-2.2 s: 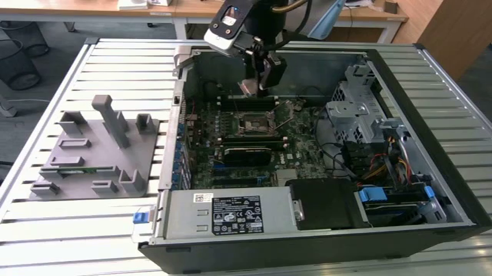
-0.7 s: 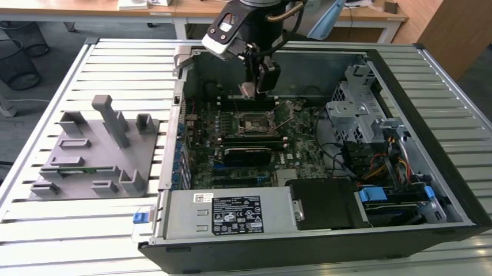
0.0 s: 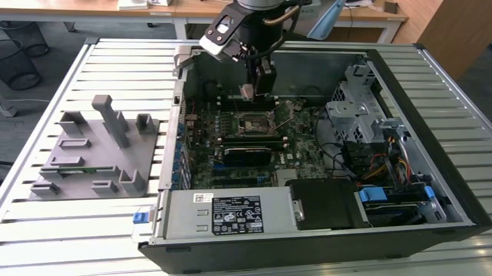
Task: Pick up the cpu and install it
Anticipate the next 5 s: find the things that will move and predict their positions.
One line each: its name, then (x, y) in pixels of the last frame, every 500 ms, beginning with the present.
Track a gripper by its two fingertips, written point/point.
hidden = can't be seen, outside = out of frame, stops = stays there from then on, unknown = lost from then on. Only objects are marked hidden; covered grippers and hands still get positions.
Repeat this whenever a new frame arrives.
square silver CPU: (252, 91) (252, 92) (252, 94) (252, 95) (252, 97) (252, 98) (253, 100) (253, 101) stops
gripper: (257, 105)/(252, 90) (257, 106)/(252, 90) (256, 106)/(251, 91) (256, 108)/(251, 93) (255, 109)/(251, 94) (255, 111)/(251, 96) (255, 112)/(252, 98) (255, 114)/(252, 100) stops

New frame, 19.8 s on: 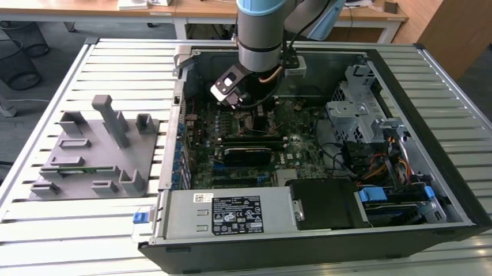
gripper: (256, 135)/(254, 119) (256, 135)/(254, 120) (256, 134)/(254, 121) (256, 134)/(254, 121) (256, 135)/(254, 119) (256, 133)/(254, 117) (256, 130)/(255, 118) (256, 127)/(255, 121) (256, 123)/(256, 123) stops

